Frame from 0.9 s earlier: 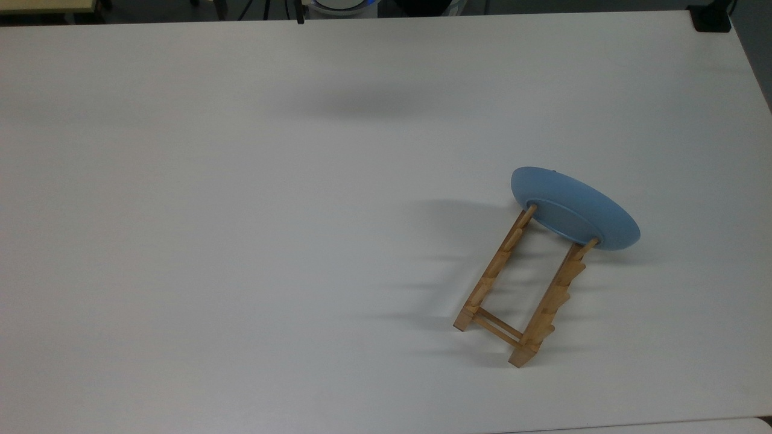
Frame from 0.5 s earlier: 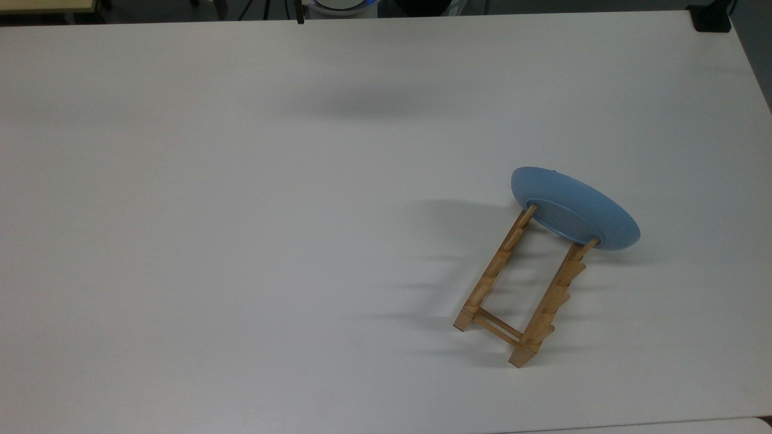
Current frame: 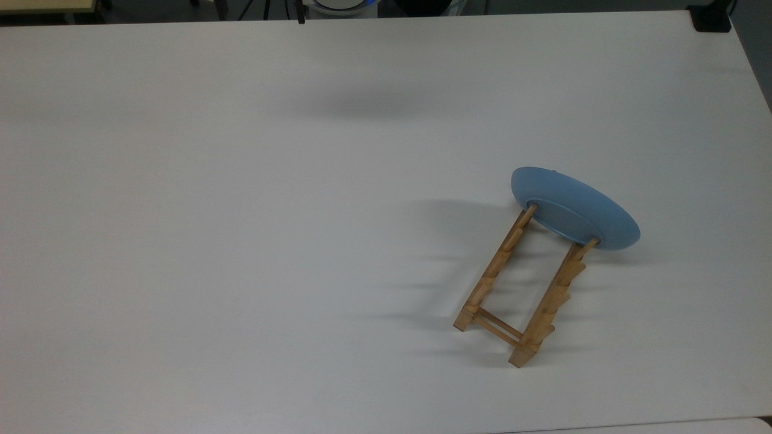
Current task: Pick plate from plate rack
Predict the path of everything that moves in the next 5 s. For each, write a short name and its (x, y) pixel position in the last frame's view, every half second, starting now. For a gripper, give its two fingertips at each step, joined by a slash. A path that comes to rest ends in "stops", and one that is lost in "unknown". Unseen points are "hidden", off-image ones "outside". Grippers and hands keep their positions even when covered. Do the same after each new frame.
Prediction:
blue plate: (575, 209) (575, 209) (575, 209) (575, 209) (575, 209) (575, 209) (581, 210) (602, 199) (577, 146) (470, 79) (353, 48)
gripper: (228, 19)/(299, 22) (291, 32)/(360, 18) (421, 48)/(491, 39) (492, 110)/(556, 114) (496, 160)/(553, 169) (516, 173)/(541, 177) (528, 182)/(533, 183) (539, 176)/(543, 176) (514, 122)/(518, 123) (395, 50)/(400, 49) (278, 26)/(282, 25)

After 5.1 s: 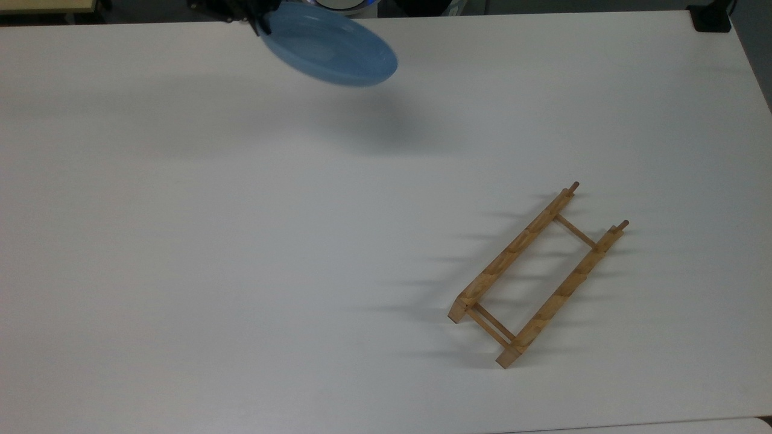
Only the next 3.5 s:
blue plate: (328, 43) (290, 105) (282, 137) (276, 146) (277, 154) (282, 149) stops
gripper: (262, 33)/(266, 32) (237, 91)/(241, 91) (234, 122)/(240, 122) (208, 121)/(249, 122) (186, 62)/(243, 60) outside (225, 13)/(292, 18) (213, 28)/(282, 35)

